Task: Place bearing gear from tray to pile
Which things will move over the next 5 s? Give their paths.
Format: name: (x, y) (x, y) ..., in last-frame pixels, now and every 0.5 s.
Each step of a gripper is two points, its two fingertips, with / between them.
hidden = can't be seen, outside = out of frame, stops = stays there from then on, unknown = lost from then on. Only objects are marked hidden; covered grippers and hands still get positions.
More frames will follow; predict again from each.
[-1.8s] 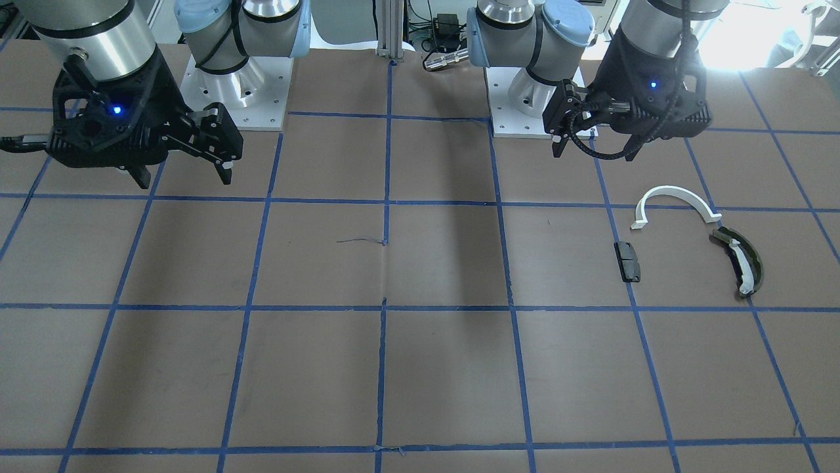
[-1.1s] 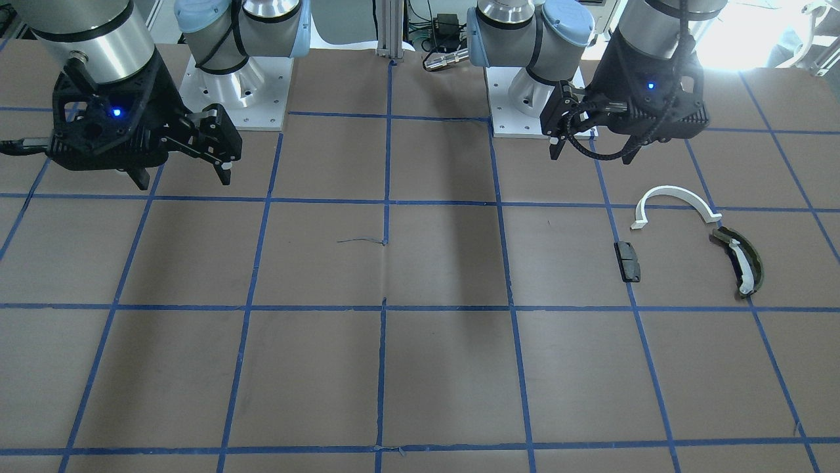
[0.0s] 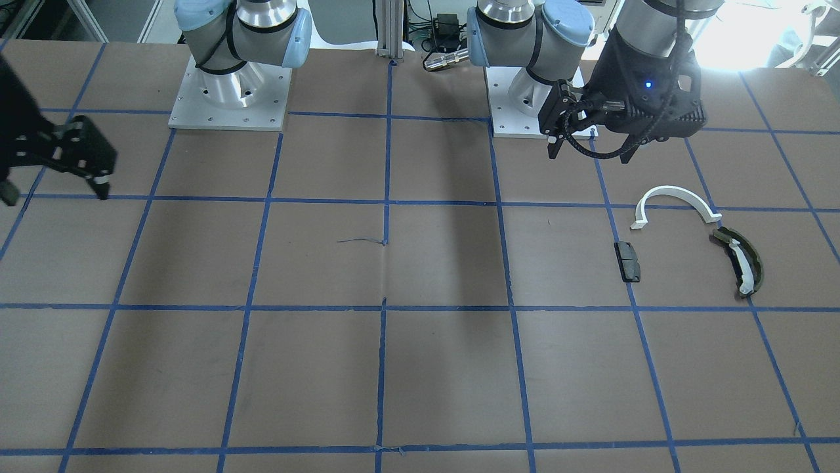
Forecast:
robot's right gripper: (25, 212)/outside outside outside outside outside outside outside outside (149, 293)/(126, 302) (335, 296)/(318, 299) (391, 294)/(376, 296)

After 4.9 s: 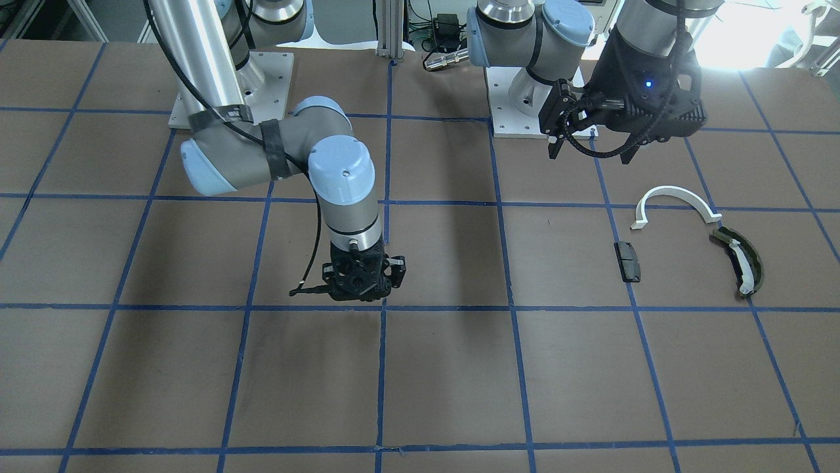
robot's left gripper: (619, 160)/(553, 155) (621, 163)/(555, 158) (600, 185)/(537, 179) (483, 250)/(425, 242) (430, 287)/(380, 283) (423, 301)/(377, 299) (411, 304)/(376, 303) (396, 310)/(385, 309) (427, 313)/(415, 312) (552, 300)/(539, 298) (672, 271)/(660, 268)
robot's right gripper: (382, 295)/(367, 296) (395, 299)/(362, 303) (321, 274)/(260, 280) (228, 195)/(156, 196) (135, 195)/(58, 199) outside outside outside outside outside outside

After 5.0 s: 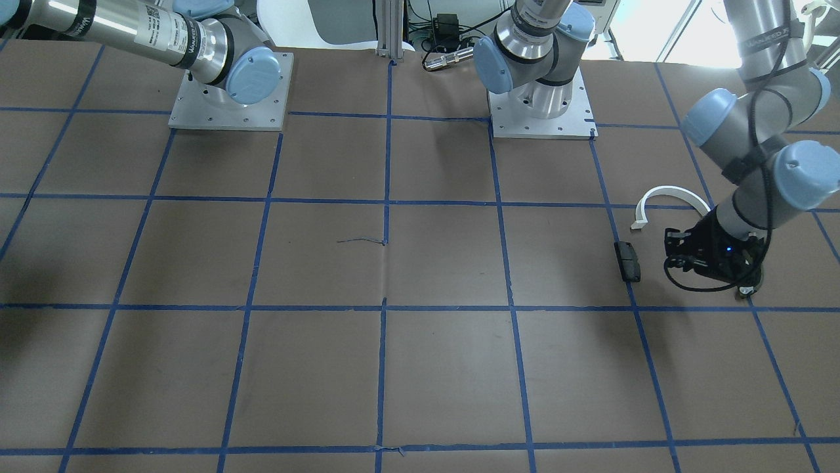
robot's left gripper: (678, 269)/(667, 266) (684, 253)/(674, 250) (689, 260)/(671, 255) (691, 291)/(658, 280) (622, 310)/(588, 299) (542, 310)/(506, 303) (510, 302)/(473, 296) (505, 301)/(469, 295) (457, 298)/(421, 296) (415, 308)/(380, 309) (402, 315)/(377, 316)
robot's right gripper: outside outside outside outside (118, 340)/(102, 344) (326, 333)/(312, 333) (393, 312)/(381, 311) (390, 316)/(343, 316) (283, 252)/(216, 253) (235, 194)/(162, 195) (228, 179)/(153, 180)

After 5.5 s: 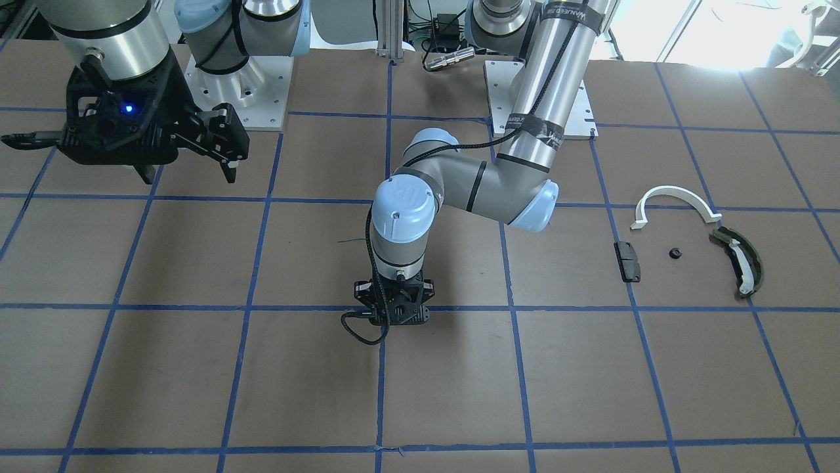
robot's left gripper: (398, 315)/(385, 315) (483, 310)/(470, 310) (629, 288)/(616, 287) (713, 259)/(701, 257) (701, 253)/(691, 250) (697, 252)/(687, 250) (705, 257)/(688, 253) (703, 259)/(676, 255) (635, 219)/(590, 217) (579, 176)/(522, 173) (625, 188)/(559, 183)

